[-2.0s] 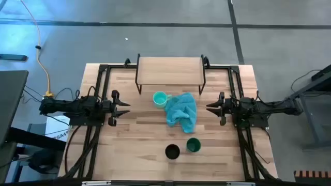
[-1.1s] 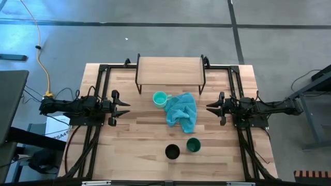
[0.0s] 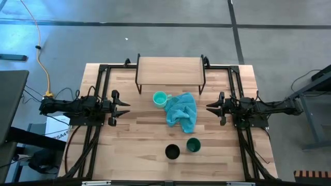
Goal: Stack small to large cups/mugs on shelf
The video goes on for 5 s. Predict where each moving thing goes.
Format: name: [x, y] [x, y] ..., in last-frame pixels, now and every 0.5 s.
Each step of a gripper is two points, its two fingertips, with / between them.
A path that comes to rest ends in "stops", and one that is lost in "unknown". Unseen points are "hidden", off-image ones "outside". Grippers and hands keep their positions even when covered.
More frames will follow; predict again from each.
robot's left gripper: [130, 106]/[130, 111] [130, 107]/[130, 111] [125, 110]/[122, 113] [123, 103]/[119, 106] [126, 97]/[125, 99] [131, 108]/[130, 109] [146, 110]/[145, 114] [159, 106]/[159, 111] [158, 96]/[161, 99] [154, 95]/[157, 97] [153, 97]/[155, 98]
robot's right gripper: [206, 109]/[206, 106] [206, 109]/[206, 106] [206, 109]/[206, 106] [207, 106]/[207, 105] [208, 103]/[207, 103] [208, 110]/[207, 110] stops

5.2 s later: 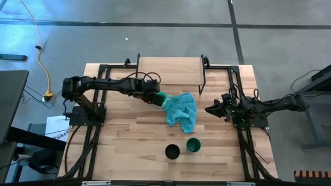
light teal mug: [161, 100] [161, 100] [162, 101] [160, 104] [157, 109] [157, 110] [156, 110] [155, 109] stops
robot's left gripper: [155, 99]/[157, 100] [152, 100]/[155, 101] [154, 102]/[157, 103] [151, 104]/[154, 106] [151, 104]/[152, 107] [155, 99]/[155, 102] [151, 102]/[153, 104] [150, 105]/[153, 107] [150, 106]/[153, 108] [148, 104]/[151, 106] [145, 102]/[148, 104]

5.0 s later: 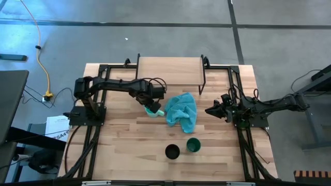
robot's left gripper: [145, 102]/[148, 104] [146, 106]/[148, 108] [150, 102]/[150, 106] [151, 102]/[151, 105] [153, 104]/[152, 107] [156, 103]/[155, 106] [155, 104]/[155, 106] [155, 105]/[155, 106] [152, 105]/[152, 108] [150, 107]/[151, 109] [148, 106]/[148, 107]

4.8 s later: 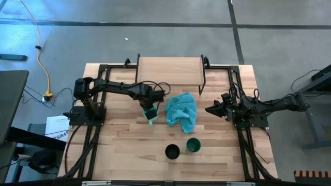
light teal mug: [151, 114] [149, 115] [153, 99] [151, 80] [152, 70] [151, 66] stops
robot's left gripper: [149, 107]/[149, 107] [148, 107]/[148, 108] [151, 91]/[151, 91] [146, 70]/[146, 70] [150, 60]/[150, 60] [148, 59]/[148, 59] [147, 57]/[147, 57] [147, 58]/[147, 58] [147, 59]/[147, 59] stops

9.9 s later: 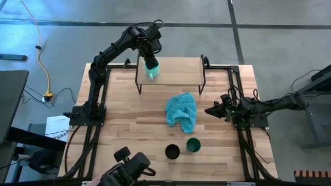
robot's left gripper: [150, 57]/[151, 59] [149, 57]/[150, 59] [151, 58]/[152, 60] [150, 57]/[151, 59] [151, 58]/[152, 60] [151, 58]/[152, 60] [149, 56]/[152, 62] [146, 51]/[150, 58] [138, 46]/[142, 54] [141, 65]/[139, 72] [141, 88]/[134, 96]
robot's right gripper: [206, 112]/[205, 111] [206, 112]/[205, 111] [206, 112]/[205, 111] [206, 112]/[205, 111] [206, 112]/[205, 111] [206, 112]/[205, 111] [206, 112]/[205, 111] [206, 112]/[205, 111] [205, 112]/[204, 111] [211, 106]/[210, 105] [214, 105]/[212, 103]

